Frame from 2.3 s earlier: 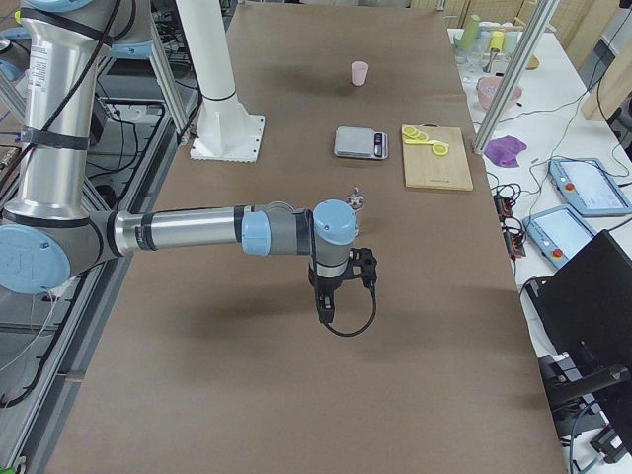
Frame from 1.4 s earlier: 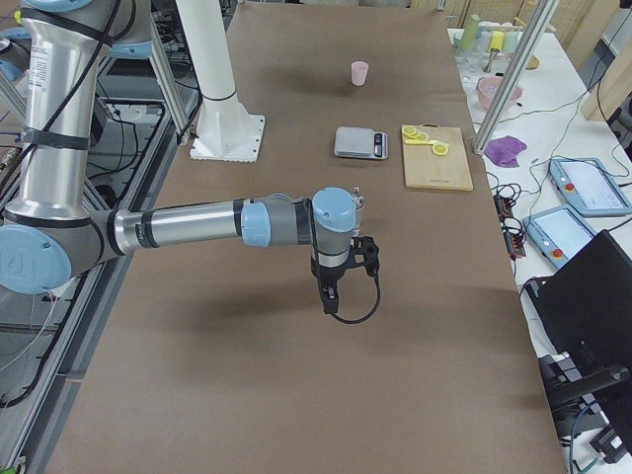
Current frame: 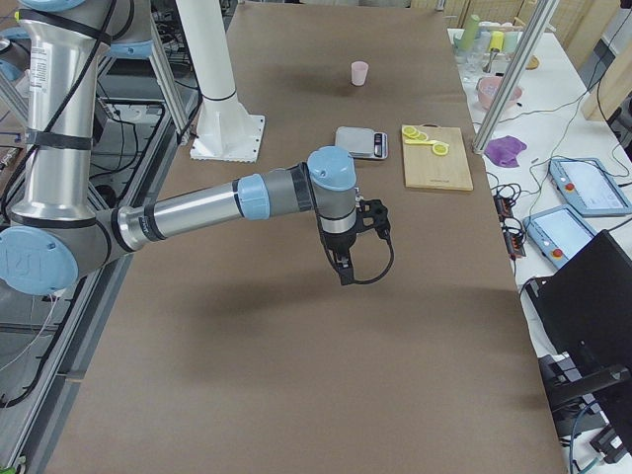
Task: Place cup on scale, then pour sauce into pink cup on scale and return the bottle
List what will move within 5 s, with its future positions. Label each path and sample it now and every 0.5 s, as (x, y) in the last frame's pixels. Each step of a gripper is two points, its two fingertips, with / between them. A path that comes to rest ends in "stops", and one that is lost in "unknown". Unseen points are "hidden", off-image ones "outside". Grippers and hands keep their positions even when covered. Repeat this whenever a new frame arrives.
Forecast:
robot's left gripper: outside outside outside (372, 8)/(361, 16) (371, 35)/(357, 41) (370, 50)/(355, 55) (370, 59)/(355, 63) (369, 63)/(353, 67) (368, 65)/(352, 68) (364, 69)/(348, 72) (359, 67)/(344, 68)

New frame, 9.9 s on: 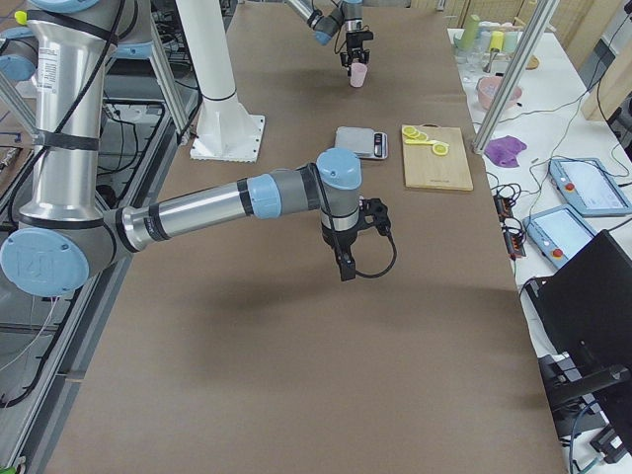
pink cup: (358, 75) (361, 76) (364, 77) (365, 82) (361, 96) (359, 107) (358, 117) (357, 126) stops
robot's left gripper: (359, 75)/(348, 77) (359, 75)/(348, 77) (362, 77)/(350, 78) (368, 81)/(356, 82) (364, 98)/(350, 98) (360, 118)/(345, 119) (359, 125)/(345, 127) stops

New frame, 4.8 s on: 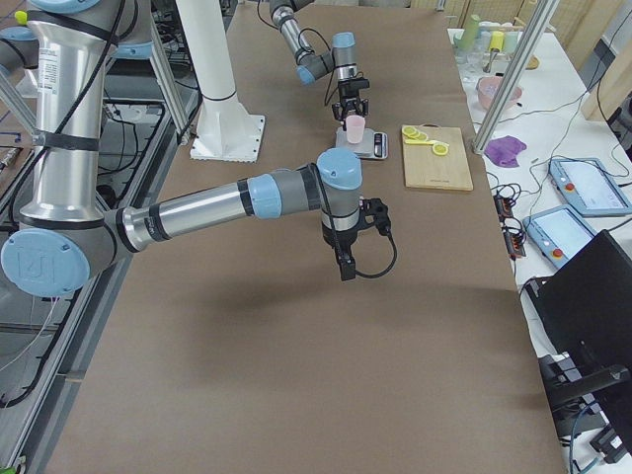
robot's left gripper: (358, 129)/(344, 132) (359, 128)/(345, 131) (360, 128)/(345, 131) (362, 125)/(343, 129) (362, 119)/(342, 123) (364, 112)/(344, 115) (380, 95)/(365, 100) (390, 54)/(375, 63) (396, 3)/(383, 12) outside outside
robot's right gripper: (336, 249)/(346, 278) (336, 248)/(346, 278) (336, 248)/(346, 277) (337, 248)/(346, 277) (337, 248)/(347, 277) (337, 247)/(347, 276) (343, 241)/(355, 269) (343, 238)/(356, 266) (345, 223)/(363, 249) (347, 213)/(370, 233) (343, 248)/(369, 264)

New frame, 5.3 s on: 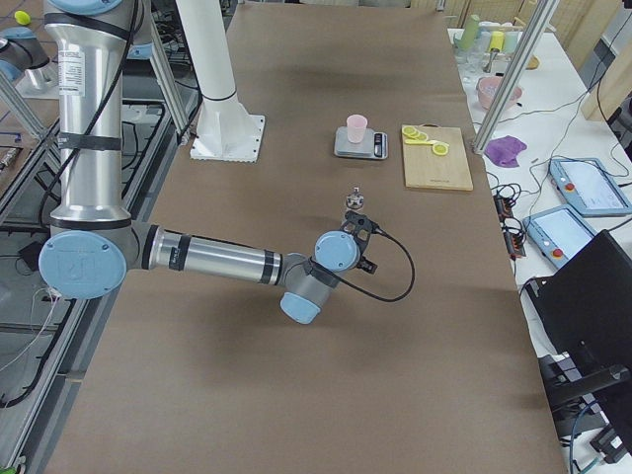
robot's right gripper: (338, 249)/(366, 263) (342, 234)/(370, 246) (344, 226)/(371, 237) (342, 219)/(367, 230) (344, 218)/(369, 229) (346, 216)/(371, 227) (342, 222)/(366, 233) (340, 224)/(364, 234) (341, 218)/(365, 227) stops

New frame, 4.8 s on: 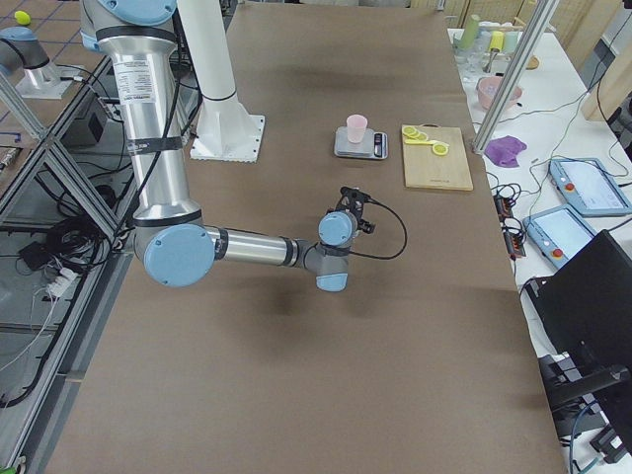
clear glass sauce bottle: (353, 215) (353, 215) (353, 215) (353, 215) (355, 212) (355, 210) (356, 206) (359, 195) (362, 183) (363, 175) (362, 169)
robot's right gripper: (341, 214)/(366, 223) (341, 214)/(365, 223) (344, 214)/(362, 220) (345, 212)/(362, 218) (346, 211)/(363, 217) (347, 206)/(364, 213) (348, 205)/(365, 213) (352, 196)/(368, 205) (355, 185)/(371, 194) (359, 179)/(375, 189) (359, 166)/(374, 176)

